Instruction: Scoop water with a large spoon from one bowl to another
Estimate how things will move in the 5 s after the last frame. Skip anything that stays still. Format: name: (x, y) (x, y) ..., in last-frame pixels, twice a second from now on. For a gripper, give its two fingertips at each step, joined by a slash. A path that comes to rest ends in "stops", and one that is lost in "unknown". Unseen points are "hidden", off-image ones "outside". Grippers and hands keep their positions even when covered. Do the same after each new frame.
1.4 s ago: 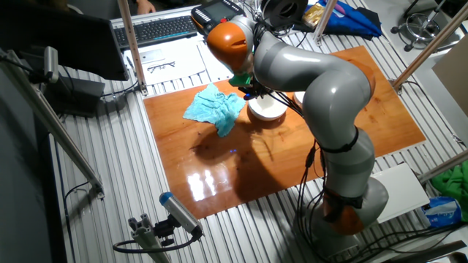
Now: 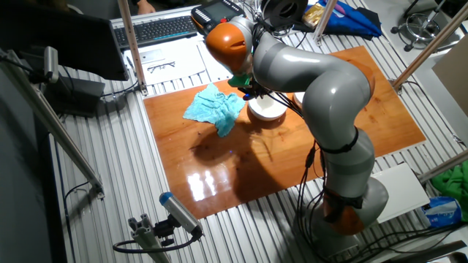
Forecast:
large black spoon: (260, 89) (260, 89) (260, 89) (260, 89) (260, 89) (263, 91) (268, 96) (267, 99) stops

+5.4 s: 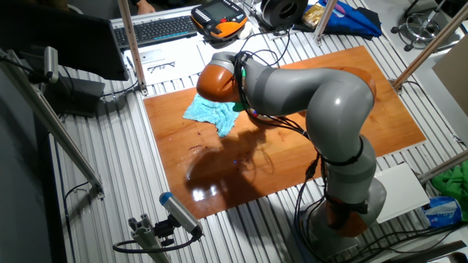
large black spoon: (267, 102) (267, 102) (266, 103) (266, 100) (267, 95) (272, 85) (279, 83) (284, 80) (290, 80) (293, 82) (296, 83)
gripper: (265, 101)/(269, 100) (265, 101)/(269, 100) (265, 101)/(269, 99) (265, 101)/(269, 100) (265, 101)/(270, 100) (268, 98)/(273, 97) (269, 95)/(274, 96) (275, 91)/(280, 92) (281, 88)/(285, 90) (285, 87)/(288, 89) (288, 86)/(291, 89)

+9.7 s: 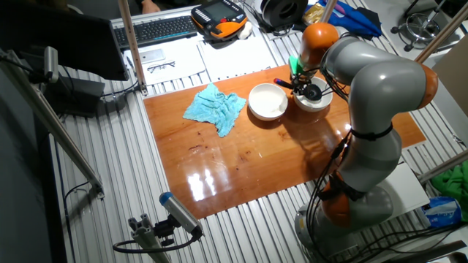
gripper: (290, 89)/(291, 93) (290, 90)/(291, 94) (289, 90)/(290, 94) (289, 90)/(290, 94) (288, 90)/(289, 95) (288, 89)/(290, 95) (290, 87)/(292, 93) (291, 89)/(291, 89) (285, 88)/(285, 88) (279, 85)/(279, 85) (277, 86)/(277, 86)

